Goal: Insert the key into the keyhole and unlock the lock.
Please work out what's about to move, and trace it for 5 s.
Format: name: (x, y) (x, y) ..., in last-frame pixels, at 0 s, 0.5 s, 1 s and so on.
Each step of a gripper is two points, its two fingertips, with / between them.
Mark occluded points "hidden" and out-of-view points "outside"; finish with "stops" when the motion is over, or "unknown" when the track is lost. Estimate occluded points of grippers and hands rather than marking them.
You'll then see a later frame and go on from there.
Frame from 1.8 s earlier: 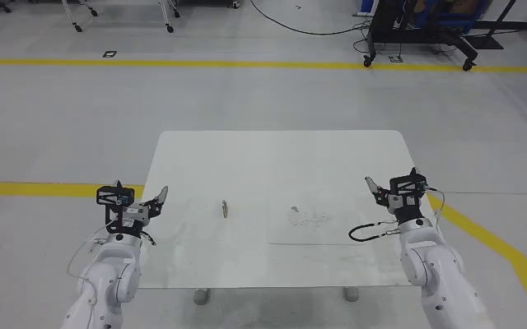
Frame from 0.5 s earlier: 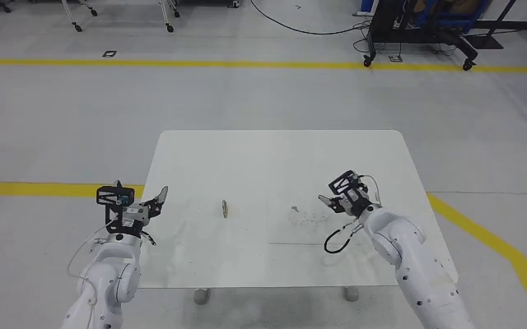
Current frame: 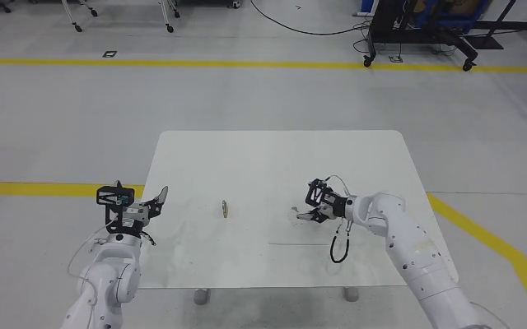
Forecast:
small silver key: (295, 209) (295, 209) (296, 203) (297, 198) (294, 189) (290, 180) (286, 171) (272, 174) (256, 185) (251, 188) (249, 191)
robot's left gripper: (119, 182)/(172, 189) (119, 182)/(172, 189) (119, 182)/(172, 189) (119, 182)/(172, 189) (119, 183)/(172, 189) (119, 182)/(172, 189) (195, 191)/(219, 201) (208, 199)/(224, 207) (242, 193)/(236, 204) (249, 196)/(246, 202) (247, 194)/(246, 198)
robot's right gripper: (297, 220)/(311, 185) (292, 215)/(296, 197) (290, 211)/(290, 210) (296, 197)/(296, 196) (290, 189)/(290, 189) (301, 160)/(302, 160) (289, 162)/(289, 162) (289, 160)/(289, 160) (257, 175)/(257, 175) (249, 179)/(249, 179) (246, 183)/(246, 183)

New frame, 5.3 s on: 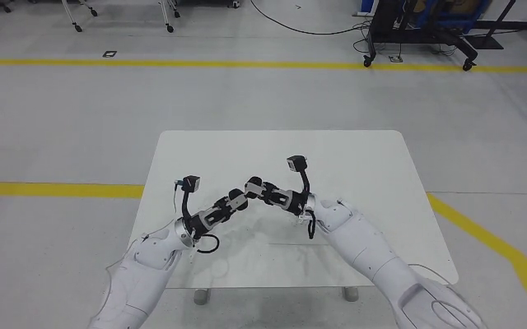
small silver key: (247, 192) (246, 192) (244, 188) (246, 194) (255, 220) (259, 229) (261, 232) (264, 230) (273, 215) (287, 203) (287, 203)
robot's left gripper: (246, 195)/(246, 196) (246, 194)/(246, 194) (241, 191)/(241, 191) (241, 195)/(241, 195) (253, 224)/(253, 224) (260, 234)/(260, 234) (259, 233)/(259, 234) (260, 234)/(260, 234) (241, 205)/(244, 217) (231, 192)/(231, 204) (208, 201)/(243, 229)
robot's right gripper: (244, 185)/(244, 185) (245, 185)/(245, 185) (252, 188)/(248, 182) (258, 201)/(256, 192) (270, 235)/(267, 217) (262, 235)/(261, 225) (263, 234)/(262, 227) (262, 232)/(262, 232) (279, 212)/(279, 212) (288, 204)/(288, 204) (288, 204)/(288, 204)

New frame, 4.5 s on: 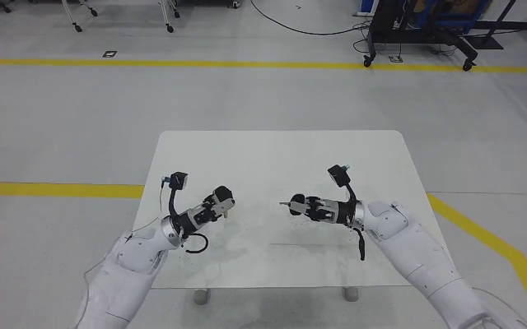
small silver key: (287, 203) (287, 203) (287, 203) (287, 203) (287, 203) (287, 203) (287, 203) (287, 203) (287, 196) (281, 189) (273, 184)
brass padlock: (225, 209) (225, 209) (225, 209) (225, 209) (226, 209) (227, 209) (228, 210) (230, 204) (235, 194) (235, 183) (232, 172)
robot's left gripper: (231, 192)/(231, 204) (208, 201)/(243, 229) (221, 200)/(241, 214) (225, 206)/(227, 207) (228, 206)/(229, 207) (224, 201)/(237, 209) (229, 204)/(230, 204) (233, 201)/(233, 201) (235, 194)/(235, 194) (238, 176)/(238, 176) (235, 163)/(235, 162)
robot's right gripper: (288, 204)/(288, 204) (288, 204)/(288, 204) (288, 204)/(288, 204) (288, 204)/(288, 204) (288, 204)/(288, 204) (288, 204)/(288, 204) (288, 204)/(288, 204) (288, 204)/(288, 204) (288, 204)/(288, 204) (286, 186)/(286, 186) (271, 185)/(271, 185)

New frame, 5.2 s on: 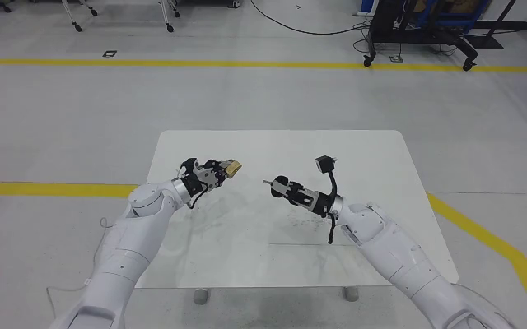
small silver key: (269, 183) (265, 182) (263, 181) (257, 180) (254, 179) (252, 178) (250, 179) stops
brass padlock: (231, 168) (237, 170) (240, 172) stops
robot's left gripper: (235, 161)/(235, 161) (242, 168)/(242, 167) (243, 164)/(243, 164) (245, 165)/(245, 164) (245, 163)/(244, 163) (243, 163)/(243, 162) (243, 162)/(243, 162) (244, 163)/(244, 163) (246, 165)/(246, 165) stops
robot's right gripper: (270, 183)/(270, 183) (269, 184)/(269, 184) (263, 181)/(263, 181) (257, 181)/(257, 181) (254, 179)/(254, 179) (254, 178)/(254, 178) (250, 179)/(250, 179) (249, 179)/(249, 179) (250, 178)/(251, 178) (250, 175)/(262, 184) (263, 172)/(260, 176)

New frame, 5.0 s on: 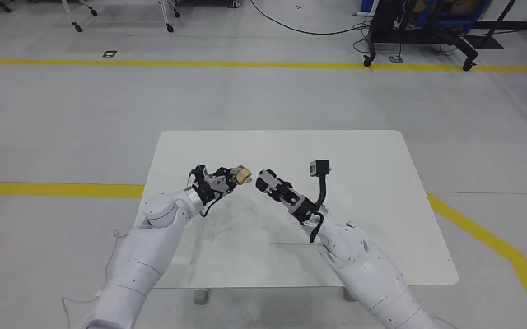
small silver key: (247, 178) (247, 180) (247, 181) (248, 181) (249, 180) (250, 181) (252, 181) (255, 178) (248, 185) (262, 200) (281, 215)
brass padlock: (241, 174) (242, 175) (242, 176) (243, 175) (243, 173) (244, 174) (245, 174) (247, 170) (240, 173) (258, 186) (280, 202)
robot's left gripper: (245, 168)/(245, 167) (247, 169)/(247, 169) (250, 170)/(250, 170) (243, 160)/(243, 159) (245, 162)/(245, 161) (248, 165)/(248, 165) (249, 166)/(248, 166) (246, 163)/(246, 163) (243, 160)/(242, 160) (248, 163)/(247, 163) (286, 195)/(286, 194)
robot's right gripper: (263, 172)/(260, 176) (253, 177)/(253, 178) (247, 180)/(247, 180) (251, 177)/(251, 180) (252, 176)/(247, 190) (250, 179)/(248, 184) (250, 180)/(250, 180) (256, 175)/(256, 175) (261, 171)/(251, 186) (299, 154)/(284, 175) (354, 148)/(341, 158)

